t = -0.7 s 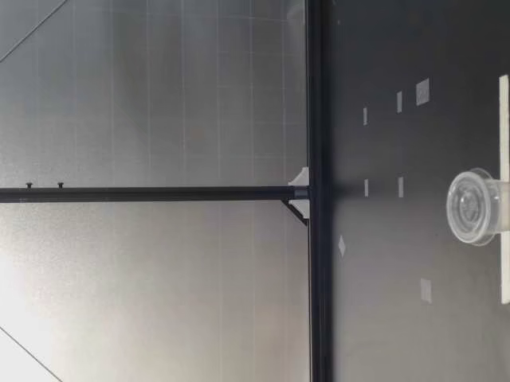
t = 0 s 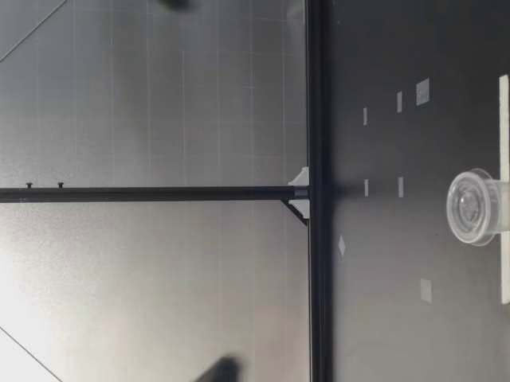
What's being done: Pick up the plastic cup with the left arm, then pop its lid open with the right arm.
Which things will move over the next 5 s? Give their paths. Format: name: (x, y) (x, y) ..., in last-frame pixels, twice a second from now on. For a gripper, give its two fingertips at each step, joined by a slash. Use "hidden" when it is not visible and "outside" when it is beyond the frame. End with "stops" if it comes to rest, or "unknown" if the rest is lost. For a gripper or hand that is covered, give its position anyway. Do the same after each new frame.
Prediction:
clear plastic cup: (481, 207) (481, 207) (481, 207) (480, 207) (481, 208) (486, 209) (466, 204) (355, 190) (238, 202) (193, 209) (206, 216)
clear plastic lid: (469, 207) (469, 207) (469, 207) (468, 207) (470, 204) (483, 190) (462, 182) (348, 169) (221, 192) (169, 205) (131, 241)
left gripper: outside outside (423, 181)/(418, 182) (448, 187)/(443, 189) (471, 188)/(466, 190) (489, 180)/(484, 182) (470, 154)/(464, 156) (362, 114)/(367, 116) (213, 152)/(271, 160) (121, 165)/(206, 177) (63, 158)/(142, 176)
right gripper: outside outside (490, 266)/(464, 261) (506, 244)/(475, 247) (508, 230)/(476, 238) (508, 217)/(480, 220) (491, 209)/(462, 211) (387, 189)/(363, 189) (259, 192)/(256, 194) (208, 193)/(214, 196) (220, 196)/(226, 200)

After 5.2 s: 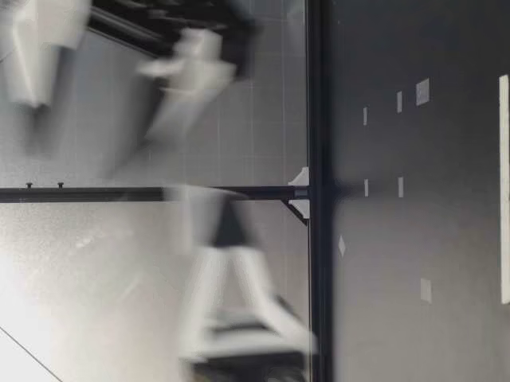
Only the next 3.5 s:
clear plastic cup: (214, 220) (231, 223) stops
left gripper: (38, 155)/(112, 174) (4, 119)/(80, 157) (120, 64)/(129, 98) (129, 65)/(138, 100) (137, 67)/(145, 101) (137, 67)/(145, 101) (140, 67)/(148, 102) (142, 68)/(149, 103)
right gripper: (229, 199)/(233, 202) (249, 199)/(254, 203) stops

